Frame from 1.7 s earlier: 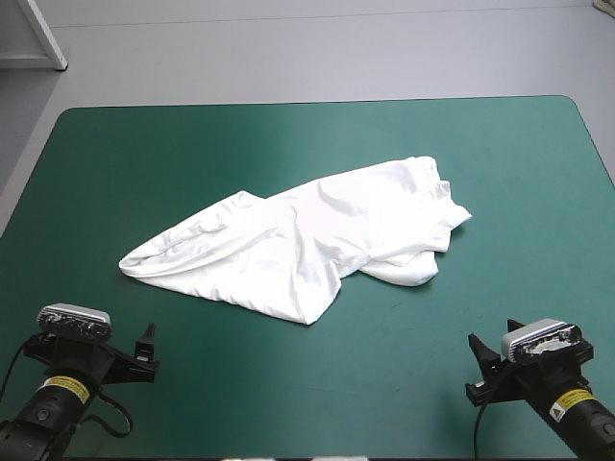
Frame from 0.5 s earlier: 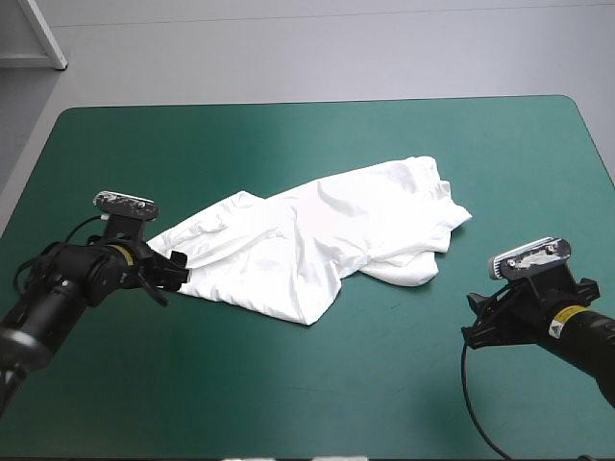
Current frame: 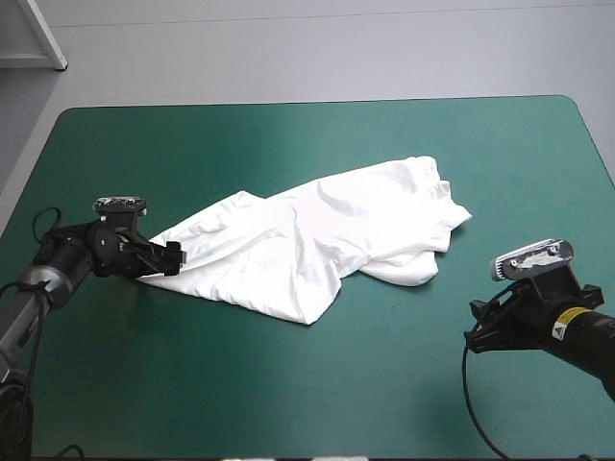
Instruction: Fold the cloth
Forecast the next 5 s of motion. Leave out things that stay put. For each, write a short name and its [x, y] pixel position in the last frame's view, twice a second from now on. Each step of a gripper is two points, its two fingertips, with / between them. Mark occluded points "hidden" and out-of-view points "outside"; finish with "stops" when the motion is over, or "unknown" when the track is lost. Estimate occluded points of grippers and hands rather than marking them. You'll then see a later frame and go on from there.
white T-shirt: [309, 236] [310, 236] [310, 236] [310, 236] [310, 236] [300, 198] [287, 149] [299, 168] [317, 203] stops
left gripper: [138, 255]/[176, 257] [147, 257]/[167, 258] [154, 257]/[160, 259] [154, 257]/[160, 259] [154, 257]/[160, 259] [112, 175]/[117, 179] [57, 68]/[62, 74] [77, 98]/[82, 104] [115, 161]/[121, 165] [156, 159]/[162, 162] [147, 156]/[163, 156]
right gripper: [472, 303]/[512, 290] [460, 300]/[490, 280] [442, 291]/[460, 266] [422, 284]/[433, 258] [420, 274]/[424, 264] [437, 190]/[440, 184] [460, 85]/[463, 78] [451, 82]/[454, 75] [432, 105]/[436, 100] [385, 119]/[389, 114] [387, 130]/[390, 118]

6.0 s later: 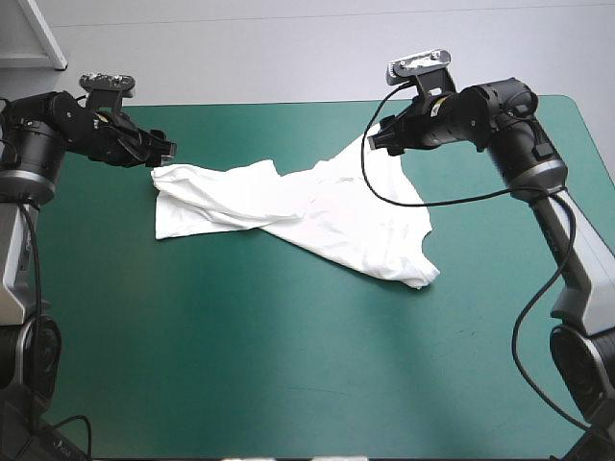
white T-shirt: [317, 204] [317, 204] [317, 204] [317, 204] [317, 204] [314, 197] [311, 179] [309, 174] [305, 220] [294, 240] [294, 240]
left gripper: [130, 151]/[163, 144] [125, 178]/[160, 173] [142, 219]/[177, 219] [161, 224]/[171, 225] [164, 223]/[170, 225] [157, 202]/[163, 204] [95, 105]/[100, 110] [28, 18]/[32, 25] [26, 50]/[28, 55] [108, 127]/[116, 130] [126, 142]/[143, 145]
right gripper: [391, 151]/[390, 124] [399, 178]/[399, 151] [400, 202]/[403, 175] [401, 248]/[412, 225] [409, 280]/[418, 268] [414, 257]/[419, 252] [458, 146]/[462, 140] [516, 41]/[521, 33] [539, 46]/[545, 38] [429, 101]/[434, 94] [400, 120]/[407, 108]

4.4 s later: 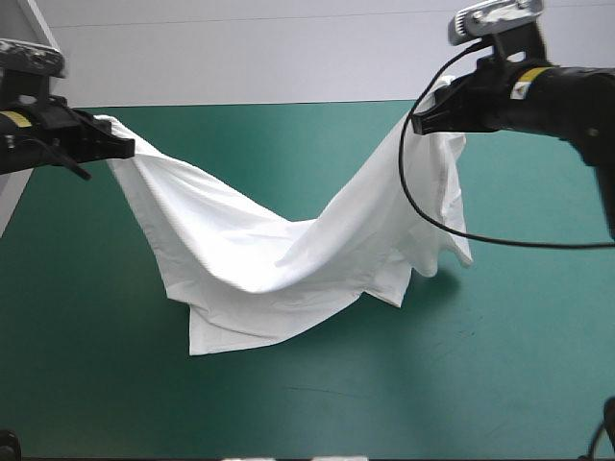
left gripper: [104, 123]/[110, 127] [122, 138]/[136, 141] [140, 154]/[163, 156] [152, 164]/[181, 166] [151, 165]/[183, 167] [165, 223]/[199, 229] [175, 265]/[203, 271] [183, 296]/[202, 301] [191, 327]/[200, 330] [193, 334]/[200, 337] [195, 330]/[201, 332]
right gripper: [435, 97]/[440, 91] [407, 115]/[413, 104] [378, 134]/[387, 118] [372, 152]/[380, 131] [402, 171]/[406, 145] [429, 215]/[433, 188] [440, 226]/[446, 201] [447, 225]/[454, 201] [453, 223]/[461, 201] [448, 230]/[466, 220] [457, 224]/[462, 221]

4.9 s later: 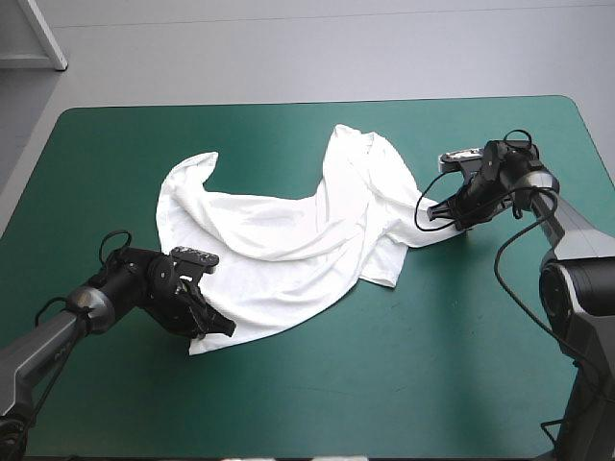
white T-shirt: [293, 240] [295, 234] [307, 199] [311, 173] [302, 170] [320, 217] [331, 243] [323, 250] [321, 255] stops
left gripper: [193, 334]/[200, 337] [203, 302]/[210, 304] [160, 169]/[166, 174] [92, 59]/[96, 63] [0, 0]/[0, 0] [27, 6]/[28, 6] [162, 39]/[169, 43] [210, 85]/[216, 88] [196, 83]/[228, 89] [149, 83]/[189, 91] [132, 224]/[168, 237]
right gripper: [458, 227]/[463, 224] [450, 207]/[454, 203] [478, 107]/[482, 101] [520, 30]/[525, 26] [580, 0]/[586, 0] [577, 0]/[584, 0] [462, 10]/[466, 10] [422, 75]/[426, 71] [412, 106]/[415, 85] [440, 132]/[441, 101] [472, 249]/[469, 214]

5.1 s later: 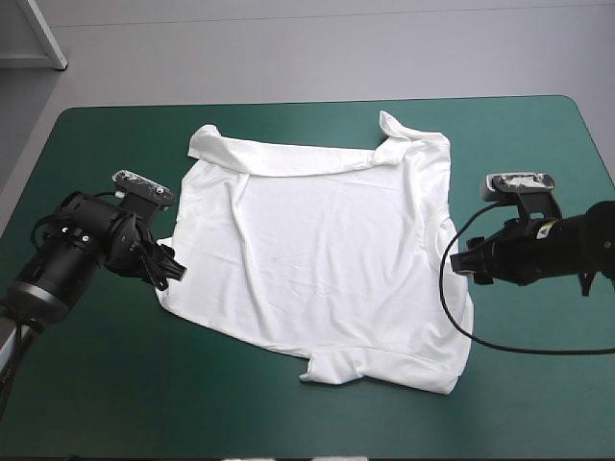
white T-shirt: [321, 255] [321, 255] [321, 255] [321, 255] [321, 255] [321, 250] [314, 224] [279, 179] [288, 189] [311, 216] [325, 234]
left gripper: [130, 263]/[165, 278] [160, 285]/[191, 294] [173, 288]/[185, 292] [177, 289]/[184, 292] [178, 289]/[184, 292] [176, 280]/[182, 283] [164, 218]/[169, 221] [123, 77]/[128, 83] [141, 62]/[146, 68] [177, 85]/[183, 89] [200, 99]/[210, 102]
right gripper: [479, 280]/[475, 244] [477, 320]/[472, 282] [448, 362]/[439, 327] [431, 380]/[429, 349] [424, 385]/[426, 364] [425, 364]/[428, 360] [417, 286]/[421, 281] [453, 117]/[458, 110] [435, 76]/[440, 69] [400, 72]/[406, 67] [384, 76]/[389, 69]

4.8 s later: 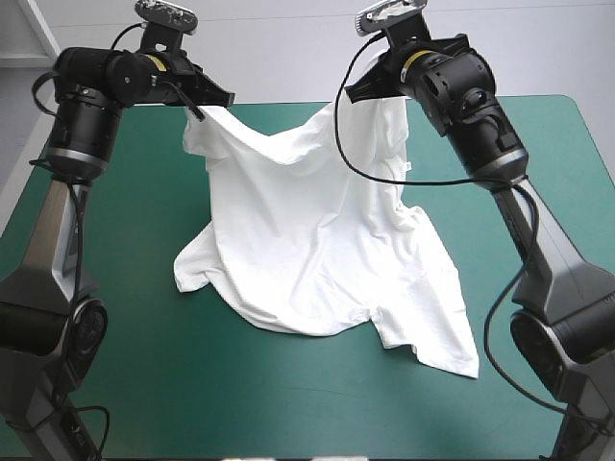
white T-shirt: [325, 233] [324, 236] [324, 240] [324, 242] [324, 242] [324, 242] [324, 242] [327, 240] [348, 234] [401, 229] [429, 229]
left gripper: [200, 99]/[206, 102] [201, 98]/[216, 102] [201, 98]/[227, 102] [198, 111]/[231, 117] [181, 171]/[213, 177] [165, 231]/[195, 238] [157, 259]/[186, 267] [156, 249]/[187, 257] stops
right gripper: [379, 70]/[383, 65] [392, 86]/[398, 74] [406, 103]/[412, 83] [418, 127]/[424, 102] [421, 178]/[430, 155] [425, 229]/[437, 208] [421, 265]/[432, 251] [422, 273]/[428, 268] [462, 262]/[468, 258] [533, 234]/[539, 230] [555, 200]/[561, 197]

